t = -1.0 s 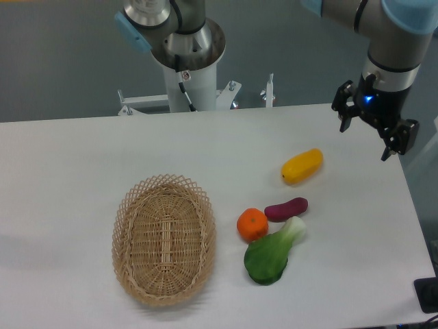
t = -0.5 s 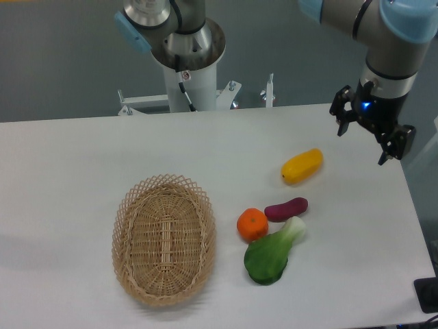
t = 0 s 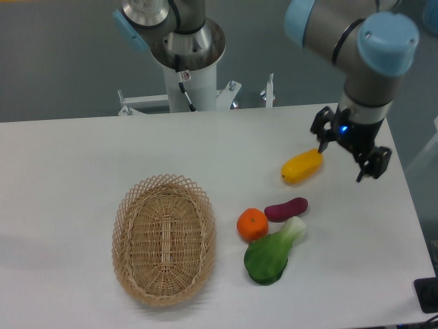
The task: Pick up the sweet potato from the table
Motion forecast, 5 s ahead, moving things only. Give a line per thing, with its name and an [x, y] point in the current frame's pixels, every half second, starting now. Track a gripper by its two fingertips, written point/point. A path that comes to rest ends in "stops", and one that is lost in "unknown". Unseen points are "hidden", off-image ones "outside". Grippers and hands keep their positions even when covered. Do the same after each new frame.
purple sweet potato: [286, 209] [286, 209] [286, 209] [286, 209] [286, 209] [286, 209] [286, 209] [286, 210] [293, 199] [287, 190] [280, 191]
gripper: [362, 176]/[326, 149] [331, 201]/[300, 176] [325, 207]/[297, 182] [314, 212]/[288, 189] [309, 212]/[283, 189] [305, 214]/[281, 193] [301, 214]/[282, 197] [297, 211]/[285, 200] [308, 203]/[296, 193] [298, 190]/[285, 180] [291, 192]/[275, 183]

